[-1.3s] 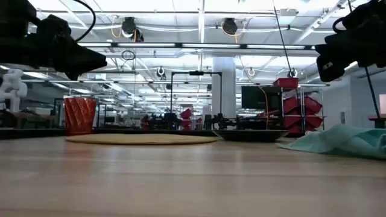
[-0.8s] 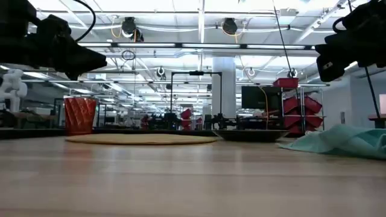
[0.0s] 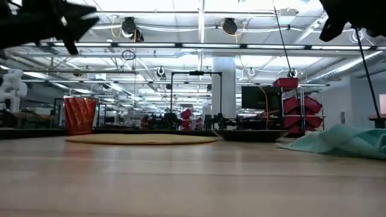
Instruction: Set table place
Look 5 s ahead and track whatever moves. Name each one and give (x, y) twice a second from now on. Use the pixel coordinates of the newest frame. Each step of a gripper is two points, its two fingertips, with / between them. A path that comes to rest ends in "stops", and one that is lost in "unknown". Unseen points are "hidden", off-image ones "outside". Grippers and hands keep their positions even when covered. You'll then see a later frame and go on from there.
round woven tan placemat: (142, 139) (142, 139) (142, 139) (142, 139) (142, 139) (142, 139) (142, 139) (139, 136) (136, 133) (160, 137) (182, 160)
left gripper: (96, 9)/(99, 19) (125, 21)/(125, 30) (155, 34)/(152, 40) (180, 54)/(175, 59) (187, 108)/(182, 112) (150, 126)/(153, 123) (144, 145)/(147, 142) (138, 132)/(141, 130) (132, 120)/(135, 118) (198, 106)/(201, 103) (276, 125)/(280, 121)
right gripper: (317, 0)/(320, 2) (289, 16)/(293, 18) (262, 33)/(266, 35) (245, 51)/(249, 53) (270, 78)/(273, 80) (268, 77)/(271, 78) (265, 77)/(270, 78) (265, 76)/(269, 78) (264, 76)/(268, 78) (267, 75)/(271, 77) (271, 71)/(276, 74)

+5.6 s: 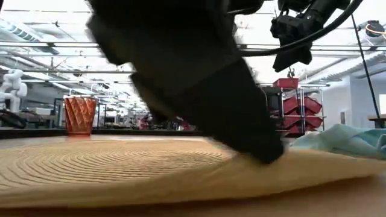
round woven tan placemat: (175, 170) (178, 164) (187, 177) stops
left gripper: (270, 161)/(276, 155) (312, 128)/(315, 123) (373, 67)/(247, 75) (255, 62)/(216, 69) (211, 78)/(207, 85) (214, 100)/(210, 108) (215, 115)/(210, 122) (215, 119)/(208, 126) (224, 119)/(216, 125) (230, 121)/(221, 127) (239, 127)/(228, 132)
right gripper: (273, 69)/(277, 72) (274, 69)/(278, 72) (274, 69)/(278, 72) (275, 70)/(278, 72) (276, 72)/(280, 75) (278, 74)/(282, 77) (280, 76)/(284, 78) (282, 77)/(285, 79) (284, 78)/(288, 80) (287, 79)/(291, 82) (289, 80)/(293, 82)

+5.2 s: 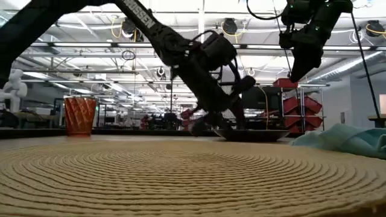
round woven tan placemat: (187, 177) (187, 177) (187, 177) (187, 177) (187, 177) (187, 177) (187, 177) (187, 177) (187, 177) (184, 170) (181, 166)
floral plate with dark underside: (251, 135) (251, 135) (253, 134) (270, 121) (281, 106) (241, 104) (186, 76) (164, 114) (170, 138) (173, 143) (181, 144)
left gripper: (243, 130)/(231, 134) (242, 130)/(234, 137) (242, 127)/(235, 135) (247, 122)/(242, 122) (249, 98)/(245, 99) (203, 77)/(199, 78) (151, 42)/(146, 42) (130, 70)/(124, 70) (121, 108)/(115, 109) (130, 123)/(125, 126) (139, 121)/(130, 129)
right gripper: (290, 80)/(294, 83) (291, 81)/(296, 83) (291, 81)/(296, 83) (292, 81)/(296, 83) (296, 82)/(299, 85) (298, 83)/(301, 85) (298, 82)/(301, 85) (296, 81)/(300, 84) (292, 81)/(296, 83) (290, 80)/(294, 82) (288, 79)/(293, 82)

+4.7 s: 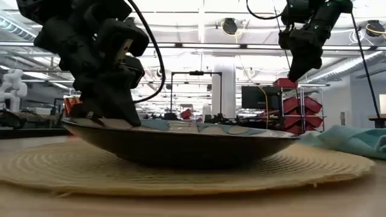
round woven tan placemat: (182, 166) (180, 165) (189, 171) (189, 171) (189, 171) (189, 171) (189, 171) (189, 171) (190, 172) stops
floral plate with dark underside: (180, 142) (181, 145) (199, 148) (199, 148) (199, 148) (199, 148) (199, 148) (199, 148) (203, 148) (210, 141) (199, 131)
left gripper: (138, 125)/(132, 128) (141, 118)/(128, 130) (134, 89)/(125, 110) (146, 77)/(139, 100) (156, 71)/(150, 92) (157, 77)/(150, 95) (138, 93)/(124, 114) (135, 115)/(118, 124) (134, 130)/(118, 131) (144, 114)/(137, 118) (149, 94)/(143, 97)
right gripper: (288, 79)/(293, 82) (288, 78)/(293, 81) (287, 78)/(292, 81) (277, 71)/(278, 77) (261, 60)/(261, 71) (273, 84)/(275, 94) (294, 122)/(299, 129) (288, 109)/(291, 120) (283, 99)/(286, 113) (285, 105)/(288, 116) (295, 117)/(299, 122)

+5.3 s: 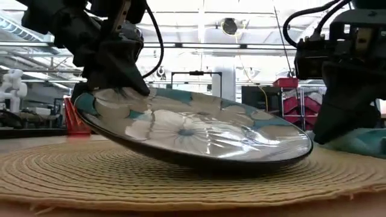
round woven tan placemat: (191, 174) (188, 169) (181, 166) (194, 163) (206, 161) (205, 166) (191, 177) stops
floral plate with dark underside: (193, 130) (193, 130) (187, 130) (194, 128) (202, 125) (207, 127) (203, 128) (191, 124) (183, 128) (180, 132) (179, 137)
left gripper: (148, 94)/(142, 98) (151, 96)/(145, 99) (150, 102)/(144, 106) (158, 99)/(152, 102) (166, 96)/(161, 99) (170, 99)/(164, 103) (167, 99)/(161, 102) (162, 88)/(156, 91) (156, 97)/(150, 100) (154, 98)/(148, 106) (158, 91)/(152, 103)
right gripper: (316, 141)/(320, 143) (328, 154)/(335, 156) (330, 156)/(337, 157) (338, 157)/(345, 159) (346, 159)/(354, 160) (352, 160)/(360, 161) stops

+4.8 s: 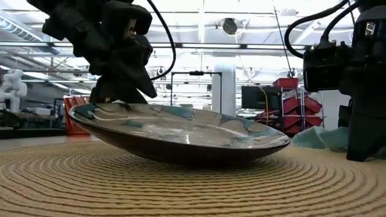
floral plate with dark underside: (179, 134) (180, 141) (180, 144) stops
left gripper: (155, 96)/(149, 108) (162, 83)/(155, 97) (162, 43)/(158, 59) (155, 46)/(153, 60) (143, 63)/(140, 71) (130, 61)/(124, 65) (134, 58)/(131, 68) (101, 37)/(96, 53) (111, 37)/(109, 54) (161, 42)/(159, 57) (196, 45)/(193, 58)
right gripper: (350, 159)/(361, 161) (350, 159)/(361, 161) (310, 116)/(317, 119) (258, 63)/(262, 68) (231, 63)/(235, 69) (213, 90)/(217, 95) (235, 108)/(239, 113) (243, 113)/(247, 116) (318, 93)/(322, 95) outside outside

